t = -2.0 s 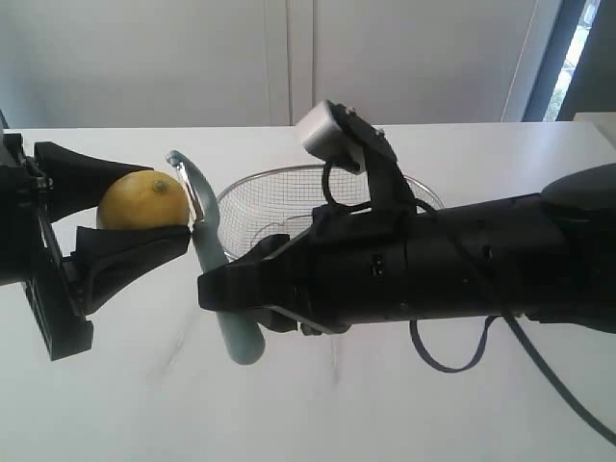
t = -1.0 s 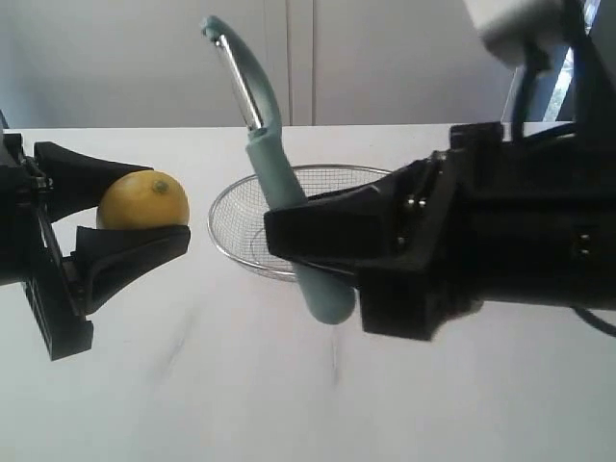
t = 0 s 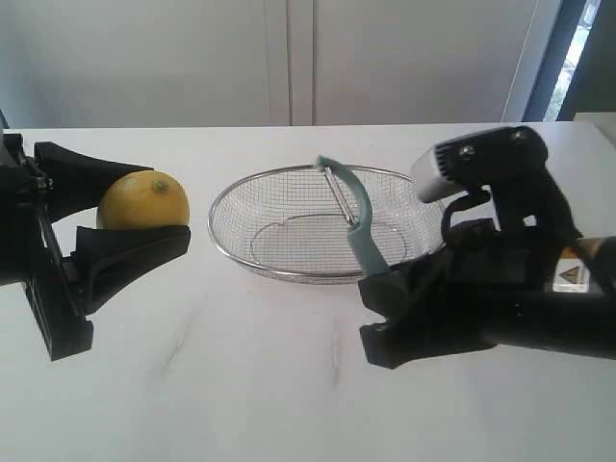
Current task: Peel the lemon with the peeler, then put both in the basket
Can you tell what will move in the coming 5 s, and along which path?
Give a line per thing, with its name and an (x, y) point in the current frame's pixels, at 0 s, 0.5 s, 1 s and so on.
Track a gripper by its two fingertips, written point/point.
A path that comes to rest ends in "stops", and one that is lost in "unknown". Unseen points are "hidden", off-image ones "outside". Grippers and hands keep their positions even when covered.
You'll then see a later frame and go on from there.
teal peeler: (369, 250) (344, 284) (288, 289) (232, 294) (213, 278) (217, 249) (251, 204) (385, 147) (438, 202) (371, 253) (327, 278)
robot's right gripper: (364, 294)/(389, 281) (333, 316)/(357, 309) (236, 329)/(259, 321) (199, 337)/(222, 332) (197, 309)/(220, 305) (202, 285)/(226, 281) (218, 254)/(244, 246) (407, 196)/(431, 173) (427, 284)/(454, 270) (353, 288)/(378, 280) (317, 311)/(342, 306)

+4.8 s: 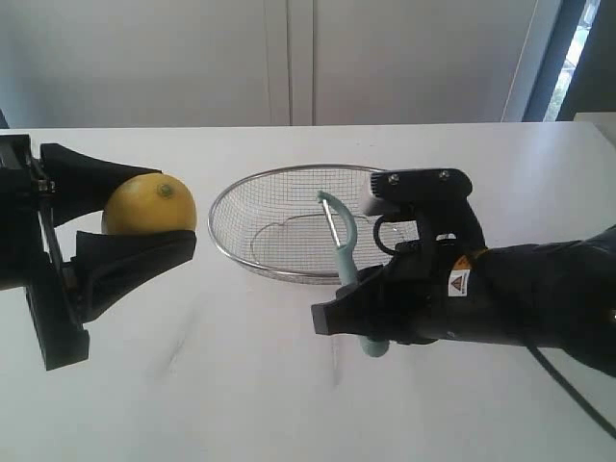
teal peeler: (351, 274) (292, 284) (228, 272) (216, 268) (215, 251) (219, 227) (230, 204) (286, 145) (342, 103) (357, 160) (345, 199)
robot's right gripper: (338, 305)/(363, 300) (277, 317)/(303, 310) (217, 309)/(246, 300) (199, 311)/(230, 303) (198, 291)/(229, 283) (201, 283)/(234, 275) (221, 252)/(255, 240) (286, 257)/(310, 214) (352, 160)/(375, 140) (362, 206)/(381, 191) (356, 230)/(368, 212)

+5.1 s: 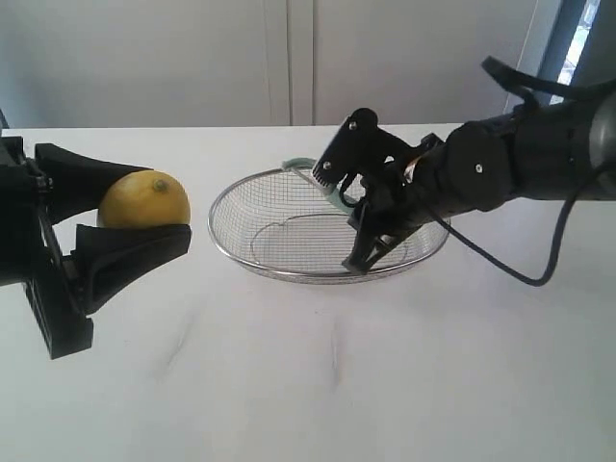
yellow lemon: (143, 208) (146, 209) (148, 210) (148, 211) (144, 209) (141, 207) (141, 218) (185, 158) (195, 86) (271, 85) (322, 146)
teal peeler: (343, 197) (355, 208) (368, 219) (361, 229) (354, 233) stops
robot's left gripper: (152, 182)/(191, 234) (157, 183)/(194, 237) (159, 184)/(196, 239) (159, 184)/(196, 239) (155, 182)/(193, 236) (148, 180)/(188, 232) (149, 197)/(187, 251) (158, 153)/(201, 175) (162, 38)/(214, 79) (283, 56)/(334, 76) (284, 178)/(323, 199)
robot's right gripper: (355, 228)/(367, 210) (377, 237)/(390, 222) (377, 250)/(390, 236) (370, 246)/(392, 224) (388, 186)/(415, 162) (452, 66)/(452, 66) (490, 19)/(491, 19) outside outside stops

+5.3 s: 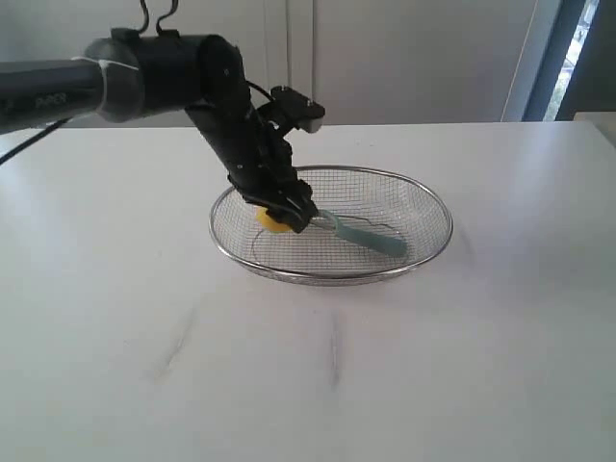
yellow lemon: (277, 211) (284, 224) (295, 230) (299, 236) stops
robot's left gripper: (273, 205)/(310, 227) (274, 220)/(308, 243) (272, 195)/(316, 223) (254, 140)/(256, 142) (194, 88)/(197, 90) (103, 35)/(108, 36) (93, 26)/(97, 27) outside outside outside outside

